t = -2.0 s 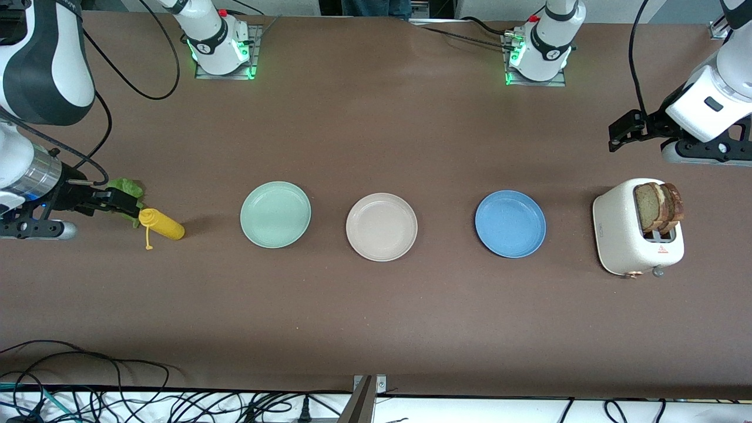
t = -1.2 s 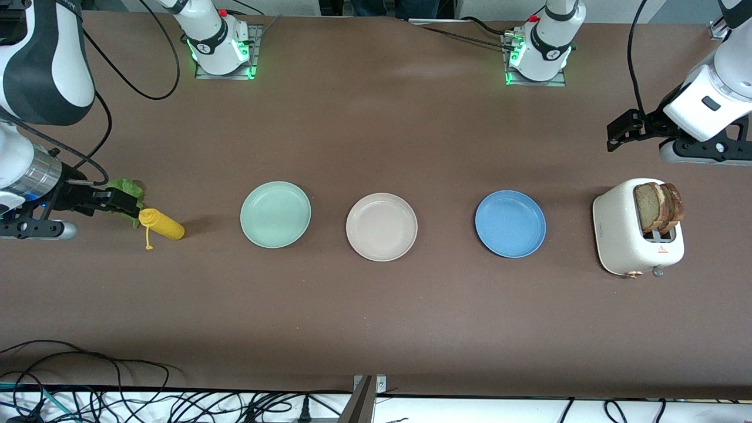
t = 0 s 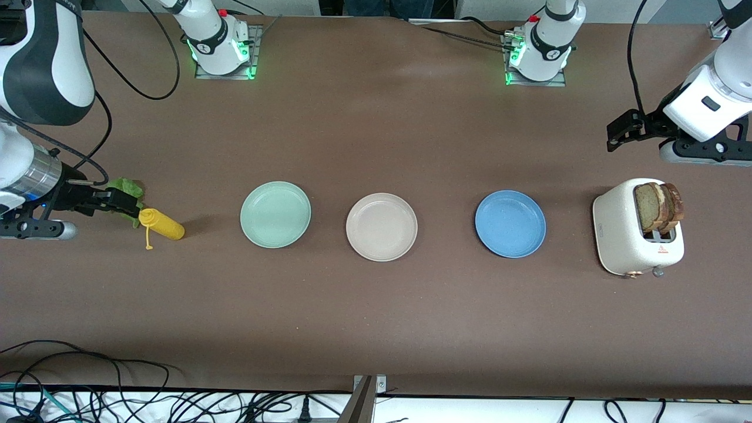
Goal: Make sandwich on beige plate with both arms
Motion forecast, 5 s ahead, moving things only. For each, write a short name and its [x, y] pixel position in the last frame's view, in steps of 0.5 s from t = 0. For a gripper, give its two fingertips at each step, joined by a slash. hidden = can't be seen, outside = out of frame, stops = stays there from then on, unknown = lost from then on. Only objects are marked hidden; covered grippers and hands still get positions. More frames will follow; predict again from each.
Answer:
robot's left gripper: [610, 147]/[658, 150] [610, 147]/[658, 150] [609, 147]/[657, 150] [609, 146]/[657, 149] [609, 146]/[657, 149] [609, 147]/[657, 149] [609, 147]/[657, 149] [611, 147]/[659, 150] [651, 161]/[698, 164] [651, 186]/[698, 189] [638, 204]/[680, 206]

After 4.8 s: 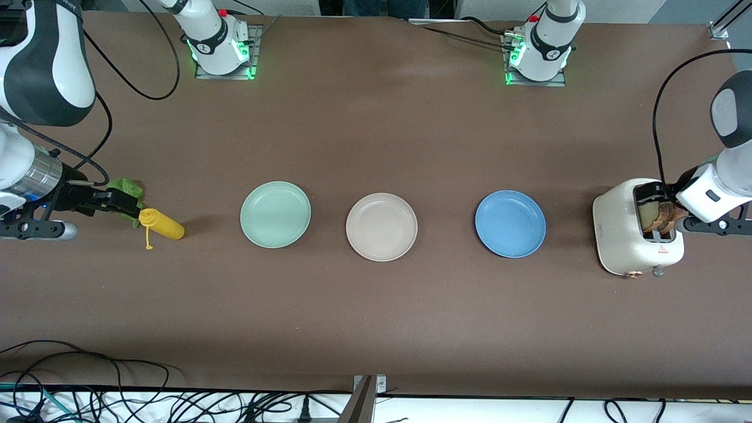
bread slice: [647, 208] [647, 208] [647, 208] [646, 207] [641, 205] [636, 202] [592, 197] [487, 180] [405, 183] [372, 201] [377, 211]
robot's left gripper: [641, 201]/[684, 203] [633, 205]/[673, 207] [628, 202]/[662, 203] [643, 203]/[650, 203] [662, 199]/[667, 199] [683, 186]/[688, 186] [604, 185]/[608, 186] [489, 167]/[492, 168] [412, 180]/[415, 181] [381, 199]/[383, 200] [389, 210]/[390, 212]

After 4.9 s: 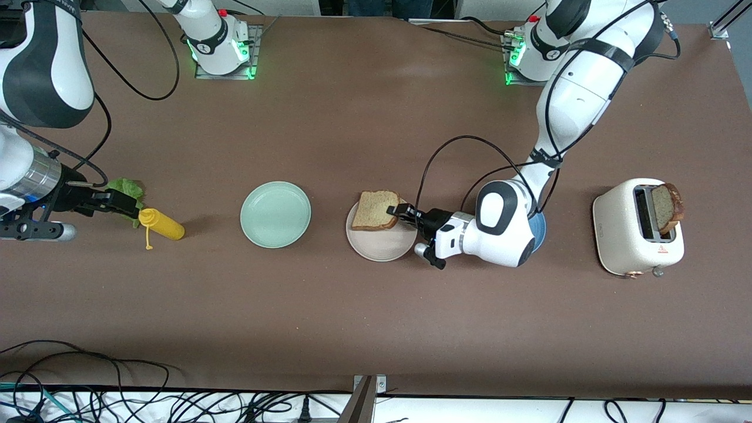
bread slice: [376, 210] [382, 219] [385, 226] stops
robot's left gripper: [388, 209]/[390, 211] [395, 215]/[401, 222] [413, 222]/[426, 238] [437, 220]/[456, 237] [476, 213]/[507, 229] [526, 210]/[565, 225] [552, 198]/[597, 207] [575, 192]/[621, 200] [572, 168]/[618, 175] [595, 142]/[642, 147] [600, 134]/[649, 138]
robot's right gripper: [93, 212]/[134, 214] [93, 212]/[134, 214] [93, 212]/[134, 214] [96, 206]/[137, 208] [98, 203]/[139, 205] [102, 205]/[142, 207] [101, 206]/[142, 207] [106, 212]/[146, 213] [81, 226]/[118, 225] [94, 231]/[127, 225] [103, 219]/[133, 211]

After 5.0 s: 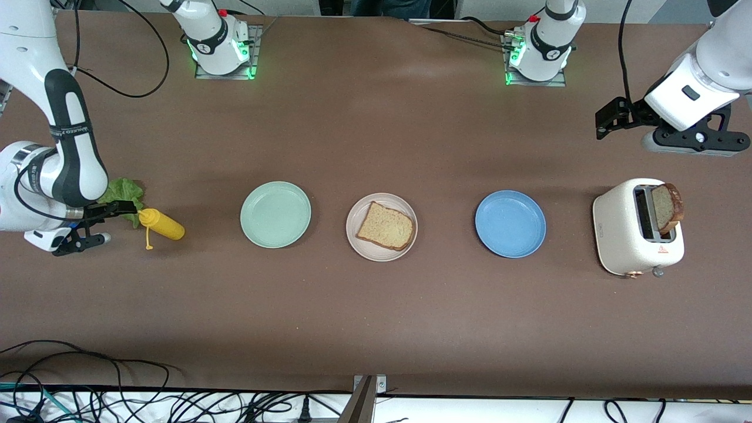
green lettuce leaf: [122, 200] [124, 196] [123, 193] [120, 191] [98, 189] [90, 183] [144, 177] [249, 204] [337, 222] [366, 222] [374, 219]
robot's left gripper: [600, 134]/[648, 138] [584, 137]/[630, 143] [588, 138]/[634, 143] stops
robot's right gripper: [102, 218]/[132, 209] [112, 211]/[140, 203] [114, 208]/[136, 201] [121, 206]/[127, 204] [109, 208]/[110, 207] [90, 196]/[92, 196] [146, 191]/[148, 191] [233, 225]/[234, 226] [332, 248]/[333, 250] [358, 237]/[359, 239] [358, 234]/[359, 236]

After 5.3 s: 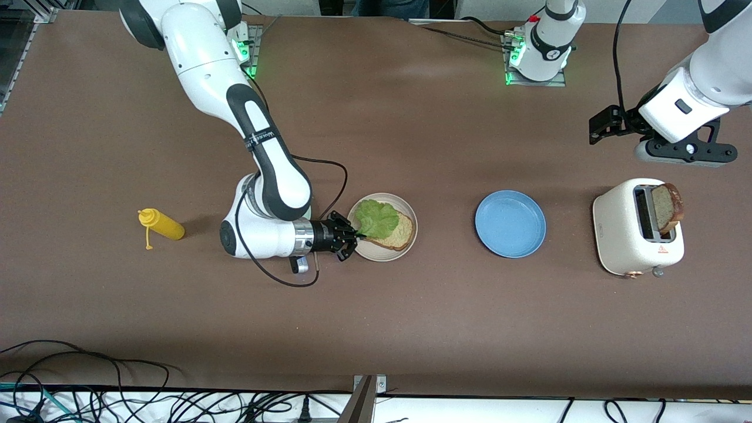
robot's right gripper: [363, 234]/[364, 235] [370, 237]/[370, 239] [365, 232]/[369, 245] [336, 235]/[353, 258] [290, 236]/[318, 251] [200, 235]/[236, 236] [137, 234]/[172, 221] [95, 227]/[121, 199] [92, 232]/[106, 199] [137, 247]/[146, 216] [148, 252]/[157, 221]

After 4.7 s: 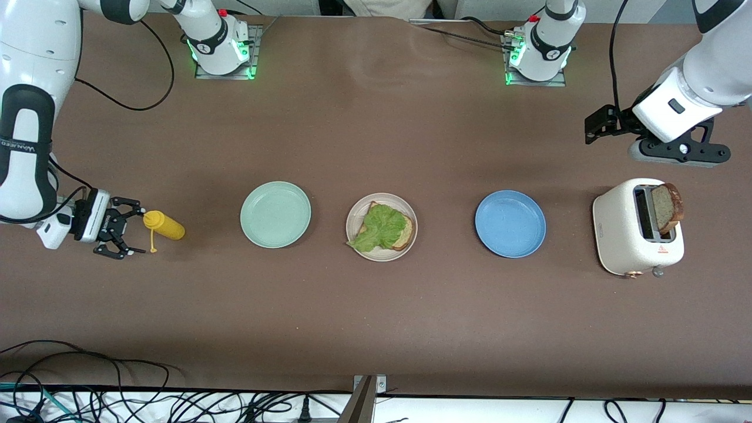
yellow mustard bottle: [165, 224] [163, 224] [162, 223] [162, 223] [162, 223] [163, 224] [174, 231] [203, 236] [245, 235] [291, 231] [306, 230]
robot's left gripper: [589, 139]/[635, 144] [581, 150]/[626, 155] [579, 150]/[625, 155] [579, 150]/[625, 156] [579, 151]/[624, 156] [580, 154]/[626, 159] [582, 161]/[628, 166] [582, 161]/[628, 167] [577, 166]/[622, 172] stops
robot's right gripper: [144, 249]/[153, 218] [147, 251]/[156, 220] [149, 245]/[156, 214] [156, 234]/[162, 204] [163, 237]/[169, 207] [173, 237]/[178, 214] [184, 237]/[186, 228] [207, 247]/[208, 241] [248, 246]/[250, 240] [288, 239]/[289, 233] [302, 235]/[303, 230]

